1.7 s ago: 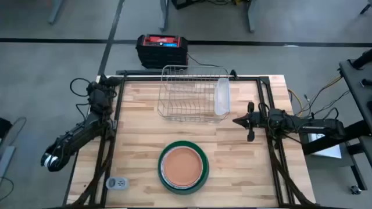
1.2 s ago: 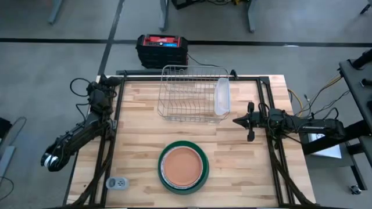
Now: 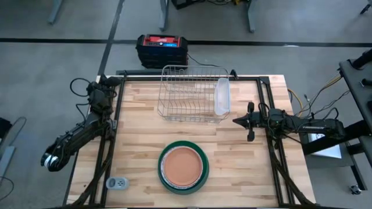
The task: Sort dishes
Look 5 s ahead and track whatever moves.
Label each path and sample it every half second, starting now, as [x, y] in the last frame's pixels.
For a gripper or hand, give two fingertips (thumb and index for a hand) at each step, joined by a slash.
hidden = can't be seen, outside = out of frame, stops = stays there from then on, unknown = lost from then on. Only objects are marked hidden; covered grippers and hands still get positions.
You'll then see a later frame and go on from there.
robot's left gripper: [103, 74]/[103, 74] [103, 74]/[103, 74] [103, 74]/[103, 74] [103, 74]/[103, 74] [121, 70]/[121, 70] [137, 77]/[137, 77] [160, 95]/[160, 95] [162, 95]/[162, 95] [162, 125]/[162, 125] [160, 141]/[160, 141] [157, 150]/[157, 150]
robot's right gripper: [232, 121]/[232, 121] [232, 121]/[232, 121] [232, 121]/[232, 121] [232, 121]/[232, 121] [234, 117]/[234, 117] [239, 113]/[239, 113] [235, 109]/[235, 109] [214, 117]/[214, 117] [208, 128]/[208, 128] [201, 144]/[201, 144] [193, 150]/[194, 147]

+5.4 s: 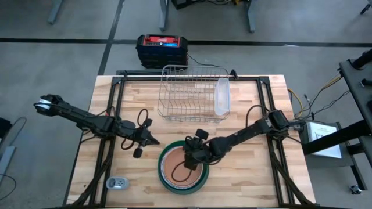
robot's right gripper: [187, 150]/[189, 144] [187, 150]/[189, 143] [186, 151]/[188, 145] [184, 153]/[186, 147] [185, 150]/[186, 148] [186, 148]/[186, 147] [186, 147]/[187, 145] [185, 148]/[186, 145] [185, 145]/[185, 144] [185, 142]/[186, 141] [184, 148]/[184, 147]

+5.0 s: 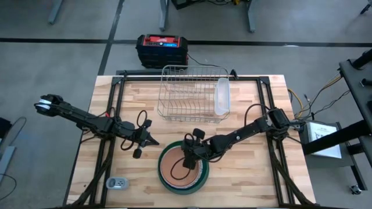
terracotta plate: [180, 165] [180, 165] [180, 165] [178, 165] [175, 166] [176, 163] [178, 160] [180, 152] [184, 127] [189, 91] [190, 66]
robot's left gripper: [159, 144]/[159, 144] [159, 144]/[159, 144] [159, 144]/[159, 144] [160, 146]/[160, 146] [162, 147]/[162, 147] [162, 147]/[162, 147] [163, 146]/[163, 146] [161, 145]/[161, 145] [158, 146]/[158, 146] [157, 147]/[157, 147] [160, 129]/[160, 129]
robot's right gripper: [184, 148]/[184, 147] [184, 147]/[185, 145] [177, 149]/[178, 145] [178, 147]/[179, 143] [179, 148]/[179, 147] [180, 144]/[180, 144] [181, 143]/[181, 143] [184, 138]/[184, 138] [191, 116]/[191, 116] [210, 71]/[210, 71] [210, 50]/[210, 50]

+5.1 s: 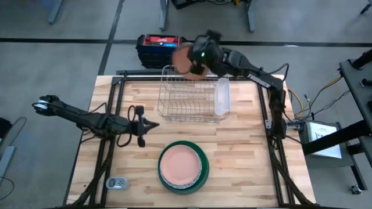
terracotta plate: [190, 62] [175, 65] [178, 73] [180, 77] stops
human hand: outside [204, 208]/[200, 198] [203, 207]/[196, 191] [203, 208]/[197, 191] [203, 208]/[198, 191] [203, 208]/[201, 195] outside outside outside outside outside
robot's left gripper: [159, 125]/[159, 125] [154, 114]/[154, 114] [149, 109]/[149, 109] [148, 107]/[148, 107] [148, 108]/[148, 108] [148, 108]/[148, 108] [154, 126]/[154, 126] [157, 140]/[157, 140] [155, 143]/[155, 143] [155, 154]/[155, 154] [158, 156]/[158, 156]
robot's right gripper: [199, 46]/[199, 46] [178, 46]/[178, 46] [178, 60]/[178, 60] [179, 65]/[179, 65] [179, 67]/[179, 65] [180, 67]/[181, 62] [189, 70]/[192, 63] [195, 126]/[197, 121] [191, 149]/[193, 144] [192, 158]/[195, 154] [193, 155]/[197, 151]

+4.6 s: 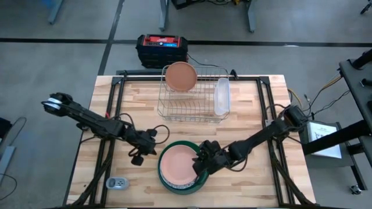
pink plate: [180, 165] [180, 165] [180, 165] [182, 160] [184, 156] [189, 135] [196, 103] [195, 78] [196, 75] [197, 76] [190, 73]
robot's left gripper: [156, 154]/[156, 154] [158, 156]/[158, 156] [159, 156]/[159, 156] [159, 156]/[159, 156] [159, 158]/[159, 158] [155, 156]/[155, 156] [154, 155]/[154, 155] [154, 154]/[154, 154] [154, 155]/[154, 155] [158, 148]/[158, 148] [160, 138]/[160, 138]
robot's right gripper: [193, 159]/[196, 155] [193, 154]/[197, 150] [192, 155]/[195, 152] [193, 151]/[193, 151] [195, 145]/[195, 145] [201, 123]/[201, 123] [214, 91]/[214, 91] [205, 67]/[205, 67] [202, 65]/[202, 65] [203, 65]/[203, 65] [192, 66]/[192, 66]

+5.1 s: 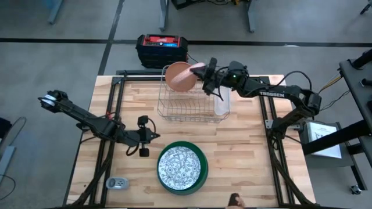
pink plate: [188, 73] [175, 85] [173, 88] [172, 90] [172, 88] [171, 89] [169, 92] [169, 96] [169, 97] [169, 97] [168, 92]
human hand: [228, 208]/[237, 197] [203, 208]/[202, 200] [193, 208]/[195, 198] [186, 208]/[189, 198] [186, 208]/[186, 201] [183, 208]/[182, 201] [177, 208]/[178, 199] [175, 207]/[180, 196] [178, 205]/[184, 192] [181, 202]/[189, 189] [184, 205]/[195, 194]
robot's left gripper: [160, 135]/[160, 135] [158, 130]/[158, 130] stops
robot's right gripper: [190, 70]/[190, 70] [175, 84]/[175, 84] [170, 88]/[170, 88] [171, 91]/[171, 91] [170, 90]/[170, 90] [170, 91]/[170, 91] [168, 95]/[168, 95] [168, 96]/[167, 95] [167, 91]/[165, 89] [166, 87]/[163, 83] [167, 80]/[165, 74]

